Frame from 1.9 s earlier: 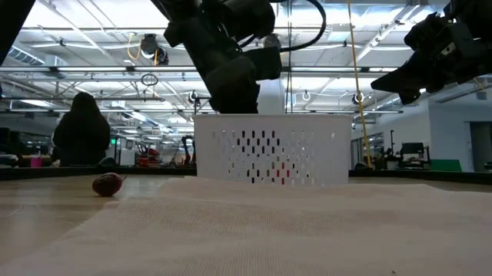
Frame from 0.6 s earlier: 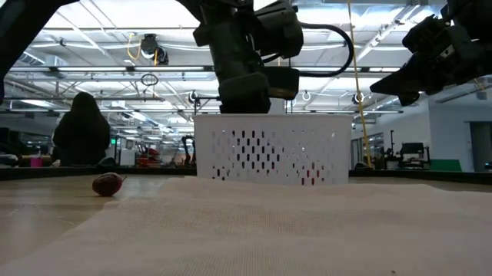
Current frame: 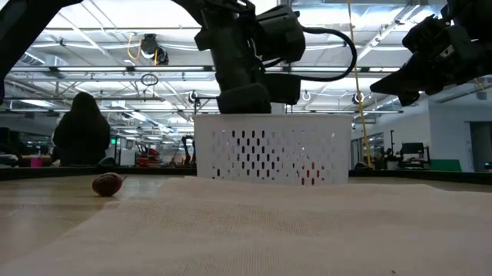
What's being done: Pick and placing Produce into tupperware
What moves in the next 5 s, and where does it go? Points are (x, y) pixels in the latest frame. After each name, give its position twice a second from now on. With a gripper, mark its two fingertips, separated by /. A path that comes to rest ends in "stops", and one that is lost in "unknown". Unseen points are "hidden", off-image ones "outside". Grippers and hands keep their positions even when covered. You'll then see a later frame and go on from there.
robot's left gripper: (264, 172)/(263, 174) (267, 175)/(265, 176) (267, 175)/(264, 177) (277, 141)/(274, 139) (281, 130)/(280, 129) (281, 129)/(281, 129) (278, 61)/(278, 61) outside (226, 24)/(226, 24) (174, 28)/(174, 28) (153, 45)/(153, 45)
robot's right gripper: (370, 91)/(370, 91) (370, 91)/(370, 91) (370, 91)/(370, 91) (370, 91)/(370, 91) (371, 92)/(371, 92) (371, 92)/(371, 92) (371, 93)/(371, 93) (371, 93)/(371, 93) (368, 82)/(368, 82) (379, 52)/(379, 52) (381, 60)/(381, 60)

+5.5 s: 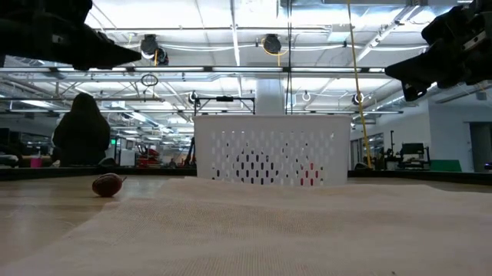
robot's left gripper: (140, 55)/(140, 55) (138, 61)/(138, 61) (141, 74)/(141, 74) (139, 71)/(139, 71) (138, 82)/(137, 82) (138, 80)/(137, 80) (139, 80)/(137, 80) (139, 80)/(137, 79) (139, 76)/(138, 76) (142, 58)/(140, 57) (142, 52)/(141, 51)

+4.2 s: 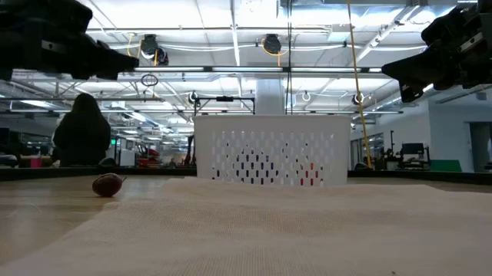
small dark red fruit: (108, 185) (108, 185) (108, 185) (108, 185) (108, 185) (108, 185) (108, 185) (108, 185) (109, 182) (125, 141) (141, 100)
robot's left gripper: (137, 61)/(136, 60) (141, 58)/(140, 57) (150, 65)/(149, 64) (128, 79)/(121, 74) (130, 130)/(83, 98) (134, 143)/(84, 128) (138, 150)/(74, 148) (133, 182)/(68, 191) (127, 195)/(75, 205) (117, 196)/(89, 201) (151, 112)/(138, 112)

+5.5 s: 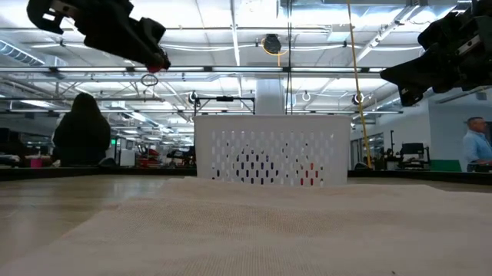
small dark red fruit: (155, 63) (142, 51) (141, 67) (151, 75) (187, 83) (245, 101) (281, 129) (286, 152) (289, 163) (290, 166) (290, 172)
robot's left gripper: (165, 66)/(156, 64) (154, 54)/(148, 53) (150, 67)/(144, 65) (159, 81)/(156, 78) (195, 75)/(193, 71) (254, 106)/(250, 105) (293, 137)/(290, 137) (296, 146)/(294, 146) (297, 157)/(297, 157) stops

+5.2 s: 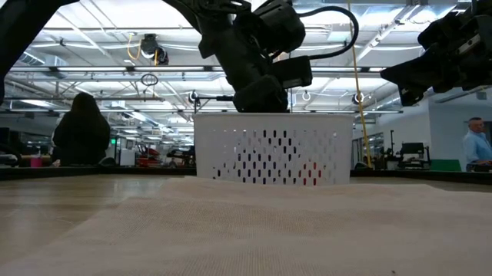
robot's left gripper: (297, 158)/(296, 159) (294, 129)/(291, 131) (265, 84)/(265, 83) (244, 15)/(244, 15) (192, 30)/(192, 30) (134, 53)/(134, 53) (122, 66)/(122, 66) (113, 58)/(113, 58) (109, 63)/(109, 63) stops
robot's right gripper: (381, 78)/(381, 78) (381, 78)/(381, 78) (381, 79)/(381, 79) (381, 74)/(381, 74) (381, 69)/(381, 69) (381, 59)/(381, 59) (381, 63)/(381, 63) (386, 53)/(386, 53) stops

